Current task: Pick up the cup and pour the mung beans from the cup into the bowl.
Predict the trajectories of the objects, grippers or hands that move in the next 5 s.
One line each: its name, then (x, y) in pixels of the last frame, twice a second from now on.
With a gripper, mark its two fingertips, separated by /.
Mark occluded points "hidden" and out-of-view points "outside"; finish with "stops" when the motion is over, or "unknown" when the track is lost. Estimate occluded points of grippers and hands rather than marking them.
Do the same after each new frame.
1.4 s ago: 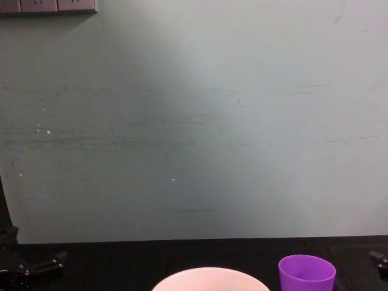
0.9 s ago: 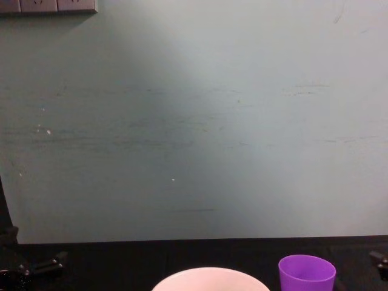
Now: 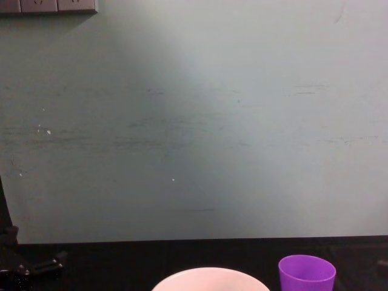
purple plastic cup: (307, 285) (307, 285) (307, 285) (307, 285) (305, 284) (306, 283) (312, 276) (319, 270) (324, 252) (328, 189) (331, 171)
robot's right gripper: outside/(376, 270) outside/(353, 280) outside/(341, 280) outside/(324, 272) outside/(307, 266) (276, 288)/(306, 262) (278, 287)/(304, 263) (279, 284)/(301, 264) (301, 241)/(324, 223) (301, 174)/(325, 158) (306, 141)/(331, 129)

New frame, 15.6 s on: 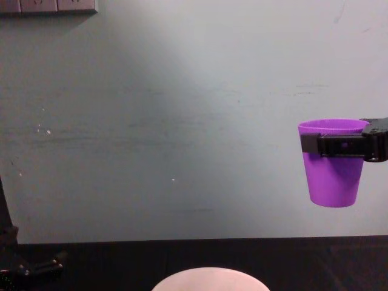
purple plastic cup: (333, 161) (333, 161) (333, 161) (333, 161) (330, 161) (314, 165) (304, 184) (293, 203) (284, 216) (276, 224) (268, 232)
robot's right gripper: (305, 145)/(330, 132) (305, 145)/(330, 132) (305, 145)/(330, 132) (305, 145)/(330, 132) (305, 145)/(330, 132) (285, 142)/(309, 131) (262, 164)/(286, 150) (262, 207)/(280, 174) (265, 230)/(271, 185) (258, 246)/(256, 198) (253, 256)/(242, 208)

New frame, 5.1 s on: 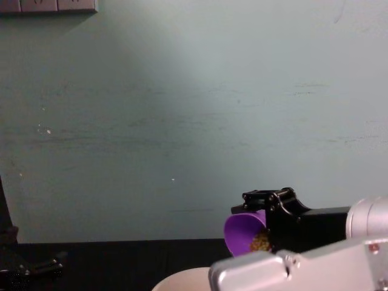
purple plastic cup: (267, 234) (262, 232) (256, 232) (247, 224) (262, 196) (312, 173) (316, 223) (314, 228) (309, 228) (312, 255) (311, 274)
mung beans: (265, 244) (253, 253) (242, 268) hidden hidden hidden hidden hidden hidden hidden hidden
robot's right gripper: (253, 256)/(240, 209) (253, 257)/(234, 213) (251, 259)/(227, 220) (246, 249)/(215, 220) (247, 207)/(234, 161) (289, 175)/(313, 145) (289, 218)/(315, 202) (289, 220)/(315, 205) (281, 210)/(306, 195) (287, 247)/(310, 229) (284, 267)/(308, 249)

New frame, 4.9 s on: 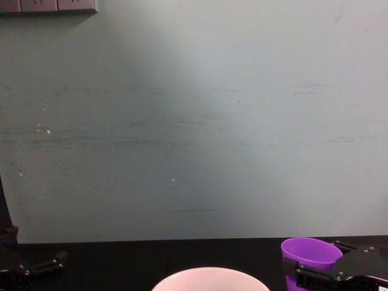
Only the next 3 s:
purple plastic cup: (311, 273) (309, 279) (308, 283) stops
robot's right gripper: (285, 267)/(309, 248) (284, 275)/(308, 257) (282, 279)/(307, 260) (279, 280)/(312, 255) (311, 202)/(352, 191) (364, 205)/outside (363, 204)/outside

